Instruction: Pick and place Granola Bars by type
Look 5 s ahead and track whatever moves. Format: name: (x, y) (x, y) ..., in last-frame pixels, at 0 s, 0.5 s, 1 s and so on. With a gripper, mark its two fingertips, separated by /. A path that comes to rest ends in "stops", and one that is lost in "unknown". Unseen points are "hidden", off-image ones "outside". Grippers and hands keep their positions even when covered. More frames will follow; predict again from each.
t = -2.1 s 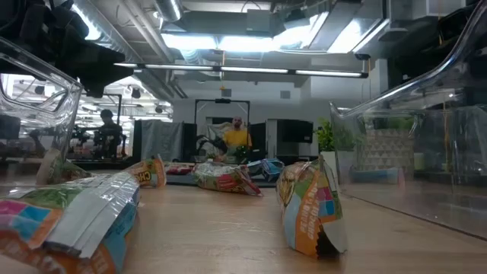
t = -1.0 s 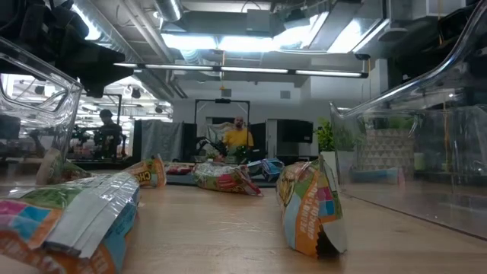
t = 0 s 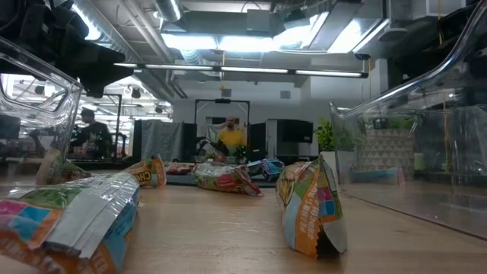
robot's left gripper: (134, 72)/(126, 60) (136, 73)/(130, 64) (137, 61)/(133, 49) outside (173, 10)/(176, 1) (170, 50)/(170, 47) (173, 105)/(169, 102) (175, 138)/(167, 136) (172, 168)/(164, 168) (171, 171)/(167, 172) (164, 170)/(164, 170)
robot's right gripper: (396, 60)/(395, 61) (396, 60)/(395, 61) (396, 57)/(395, 58) (403, 4)/(402, 5) outside outside outside outside stops

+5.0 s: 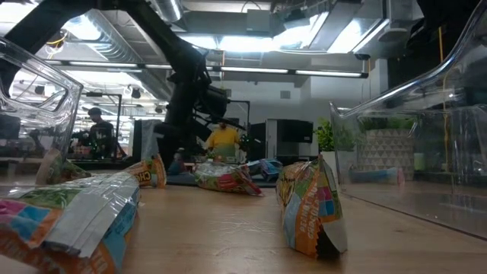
red and blue granola bar: (177, 165) (210, 109) (242, 54) hidden hidden hidden hidden hidden hidden hidden (2, 164)
robot's left gripper: (164, 170)/(164, 170) (199, 133)/(199, 133) (258, 49)/(258, 49) outside outside outside outside outside outside outside outside

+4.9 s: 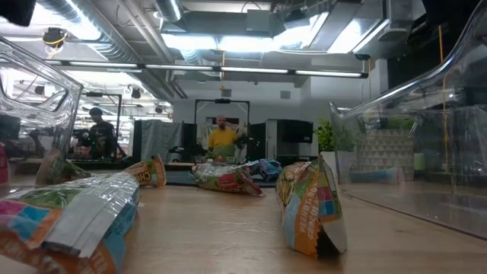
purple and blue granola bar: (254, 168) (254, 168) (254, 168) (254, 168) (254, 168) (254, 168) (255, 168) (255, 168) (257, 163) (274, 123) (302, 61)
robot's left gripper: outside outside (115, 26)/(115, 14) (223, 44)/(225, 37) (253, 96)/(257, 87) (243, 145)/(251, 142) (242, 159)/(248, 157) (241, 170)/(247, 169) (240, 178)/(245, 177) (276, 124)/(277, 124) (316, 33)/(316, 32)

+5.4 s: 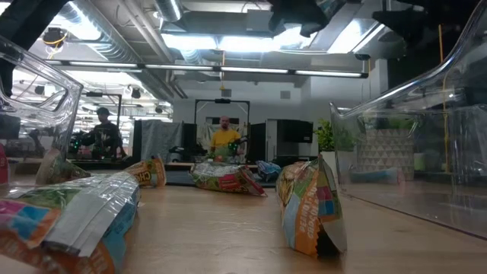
purple and blue granola bar: (324, 12) (326, 5) (327, 4) (329, 8) (365, 8) hidden (450, 16) (466, 55) (466, 99) (457, 153) (452, 194)
robot's left gripper: (323, 22)/(324, 21) (332, 8)/(332, 7) (329, 12)/(330, 11) (316, 19)/(320, 13) (286, 39)/(296, 29) (272, 49)/(280, 41) (272, 48)/(279, 41) (272, 48)/(278, 42) (272, 48)/(277, 42) (273, 46)/(278, 40) (272, 50)/(277, 44)
robot's right gripper: outside/(371, 14) outside/(333, 8) outside outside outside outside outside (449, 42)/(440, 49) (446, 110)/(437, 114) (445, 113)/(424, 122) (428, 79)/(404, 93)

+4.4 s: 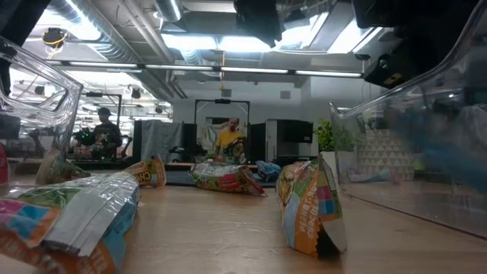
purple and blue granola bar: (458, 143) (452, 194) stops
purple and blue granola bar: (268, 170) (268, 170) (268, 170) (268, 170) (267, 170) (265, 166) (268, 118) hidden hidden hidden hidden
robot's left gripper: (273, 46)/(279, 40) (272, 48)/(278, 42) (263, 91)/(270, 87) (264, 137)/(274, 133) (259, 172)/(277, 169) (262, 176)/(273, 174) (272, 130)/(276, 128) (279, 12)/(282, 9) outside outside outside
robot's right gripper: (448, 112)/(430, 119) (438, 95)/(411, 108) (400, 22)/(386, 37) outside/(382, 7) outside/(384, 2) outside/(385, 2) (400, 0)/(387, 12) outside outside outside outside

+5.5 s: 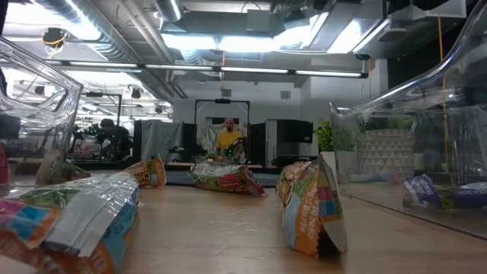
purple and blue granola bar: hidden hidden hidden (441, 34) (441, 98) (442, 140) (415, 172) (407, 180) stops
robot's left gripper: outside outside outside (258, 1)/outside (248, 22)/(252, 11) (249, 18)/(253, 6) (249, 13)/(253, 0) (249, 13)/(253, 0) (254, 8)/outside stops
robot's right gripper: outside outside outside (397, 22)/(394, 26) (391, 77)/(388, 81) (403, 129)/(399, 131) (398, 76)/(388, 92) (416, 42)/(406, 59) (390, 80)/(389, 85) (379, 131)/(387, 131) (375, 170)/(385, 166)

